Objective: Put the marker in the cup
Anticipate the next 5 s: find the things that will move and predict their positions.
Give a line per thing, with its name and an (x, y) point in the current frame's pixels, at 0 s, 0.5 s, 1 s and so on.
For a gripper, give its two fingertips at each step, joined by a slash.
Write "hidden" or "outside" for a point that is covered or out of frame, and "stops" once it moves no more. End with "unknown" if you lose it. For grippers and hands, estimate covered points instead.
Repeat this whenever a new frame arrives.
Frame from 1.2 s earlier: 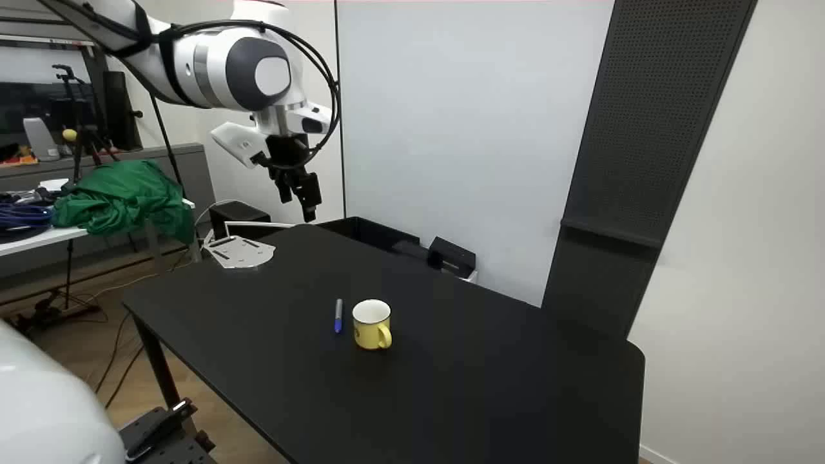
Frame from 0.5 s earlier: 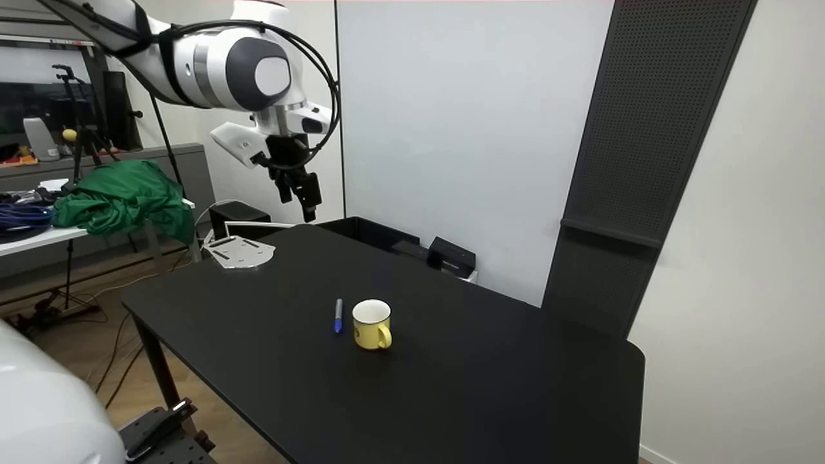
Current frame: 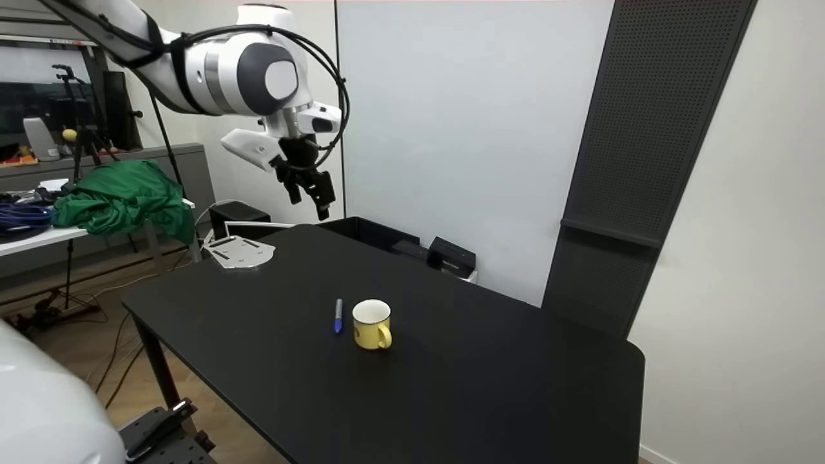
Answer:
gripper: (323, 217)/(298, 202) (346, 218)/(312, 212) (341, 249)/(304, 246) (344, 248)/(308, 248) (345, 255)/(310, 261) (353, 295)/(319, 299) (353, 293)/(319, 298) (347, 297)/(314, 302) (351, 307)/(319, 312) (347, 313)/(325, 317) (341, 311)/(334, 312)

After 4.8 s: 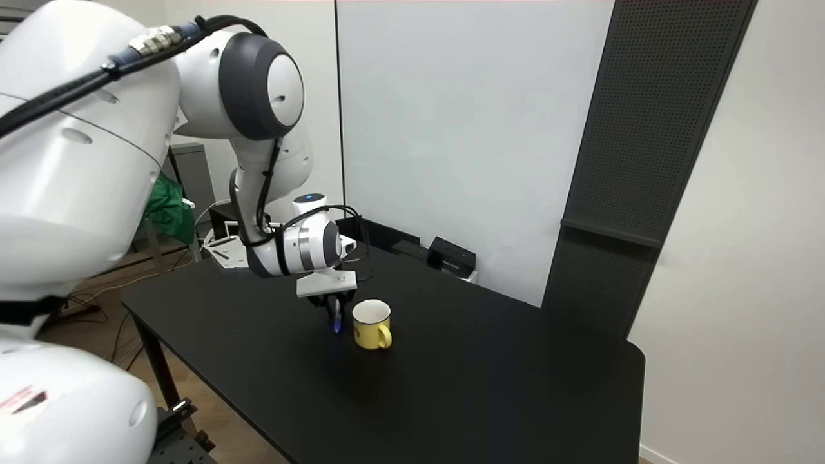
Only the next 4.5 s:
blue-capped marker: (338, 316) (338, 316) (342, 294) (351, 268) (361, 277) (358, 297) (355, 305) (361, 312) (366, 318) (369, 321)
gripper: (342, 311)/(330, 313) (341, 311)/(334, 312) (349, 290)/(341, 292) (356, 261)/(347, 261) (371, 278)/(362, 277) (363, 303)/(354, 301) (360, 305)/(353, 303) (363, 310)/(356, 306) (369, 312)/(361, 308) (380, 312)/(357, 299)

